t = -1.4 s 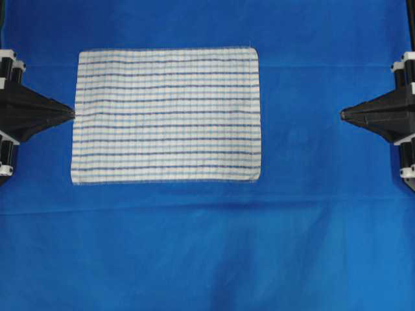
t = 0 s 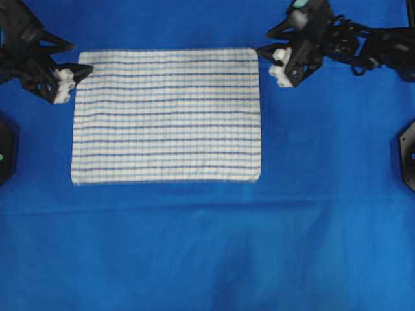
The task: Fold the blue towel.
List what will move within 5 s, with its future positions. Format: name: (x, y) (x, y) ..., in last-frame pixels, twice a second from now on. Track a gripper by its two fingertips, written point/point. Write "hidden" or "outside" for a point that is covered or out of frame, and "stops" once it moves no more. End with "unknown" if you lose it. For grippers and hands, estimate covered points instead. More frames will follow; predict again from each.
blue and white striped towel: (167, 115) (167, 115) (167, 114) (167, 112) (167, 110) (167, 119) (167, 137) (167, 146) stops
robot's left gripper: (73, 44)/(96, 70) (76, 40)/(100, 62) (87, 51)/(92, 56) (90, 56)/(93, 58) (87, 44)/(90, 46) (92, 73)/(93, 75) (82, 111)/(83, 115) (79, 142)/(79, 145) (79, 136)/(80, 154) (78, 125)/(80, 153) (77, 105)/(87, 130)
robot's right gripper: (253, 57)/(271, 30) (246, 62)/(263, 37) (248, 54)/(255, 44) (248, 52)/(255, 42) (249, 44)/(256, 33) (248, 69)/(253, 58) (250, 129)/(252, 115) (255, 157)/(255, 142) (256, 160)/(256, 145) (252, 163)/(255, 125) (250, 127)/(259, 94)

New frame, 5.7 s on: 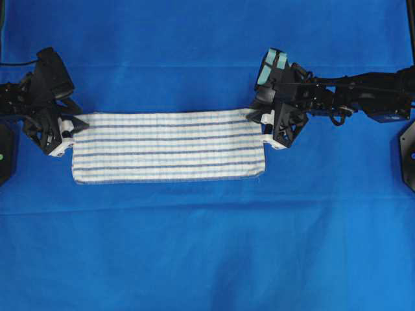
blue and white striped towel: (168, 146) (168, 145) (172, 134) (174, 115) (184, 101) (197, 91) (221, 93) (256, 106) (250, 111) (233, 115) (228, 116)
robot's left gripper: (81, 112)/(88, 127) (84, 118)/(85, 121) (85, 107)/(86, 111) (79, 112)/(80, 116) (117, 141)/(117, 144) (177, 171)/(177, 176) (221, 183)/(221, 187) (279, 193)/(279, 197) (250, 193)/(250, 197) (218, 197)/(218, 201) (217, 192)/(216, 209)
robot's right gripper: (249, 124)/(257, 100) (251, 119)/(255, 107) (255, 104)/(259, 91) (258, 99)/(262, 85) (241, 64)/(245, 50) (229, 18)/(235, 4) (221, 6)/outside (255, 15)/(261, 2) (235, 22)/(240, 9) (212, 23)/(217, 10) (213, 24)/(218, 10)

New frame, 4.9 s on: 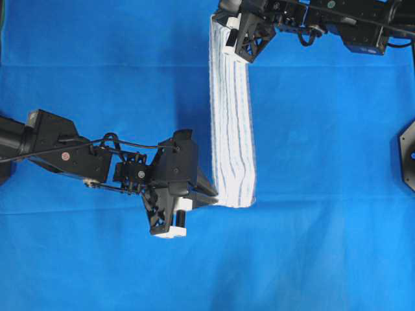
blue and white striped towel: (232, 115) (216, 119) (216, 119) (216, 119) (216, 119) (216, 119) (216, 119) (216, 119) (216, 118) (216, 108) (215, 107)
robot's left gripper: (218, 195)/(218, 204) (198, 183)/(196, 210) (164, 149)/(162, 177) (133, 113)/(132, 142) (132, 109)/(131, 141) (157, 46)/(171, 84) (170, 18)/(190, 47) (183, 20)/(200, 44) (196, 33)/(198, 36) (196, 18)/(198, 21) (198, 11)/(200, 14)
robot's right gripper: (213, 24)/(218, 11) (211, 22)/outside (243, 46)/(256, 9) (275, 118)/(279, 78) (274, 127)/(277, 87) (253, 67)/(268, 28) (239, 44)/(257, 13) (235, 45)/(252, 17) (240, 43)/(246, 33) (244, 30)/(251, 19) (244, 20)/(251, 9)

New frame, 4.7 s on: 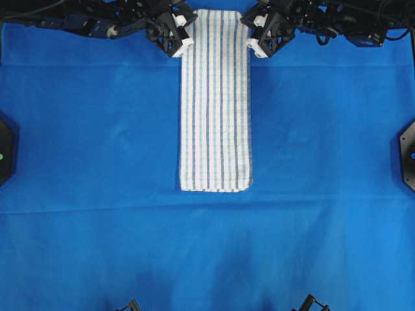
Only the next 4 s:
blue and white striped towel: (215, 101) (215, 110) (215, 124) (215, 139) (215, 145) stops
robot's left gripper: (197, 12)/(199, 16) (201, 21)/(203, 25) (186, 77)/(187, 81) (188, 141)/(188, 146) (190, 167)/(189, 172) (190, 166)/(188, 175) (186, 156)/(183, 181) (150, 139)/(145, 167) (82, 115)/(78, 146)
robot's right gripper: (244, 25)/(251, 14) (243, 27)/(250, 16) (245, 89)/(249, 76) (246, 140)/(247, 126) (250, 164)/(250, 150) (249, 165)/(250, 151) (242, 177)/(245, 140) (280, 155)/(281, 110) (344, 145)/(343, 98)

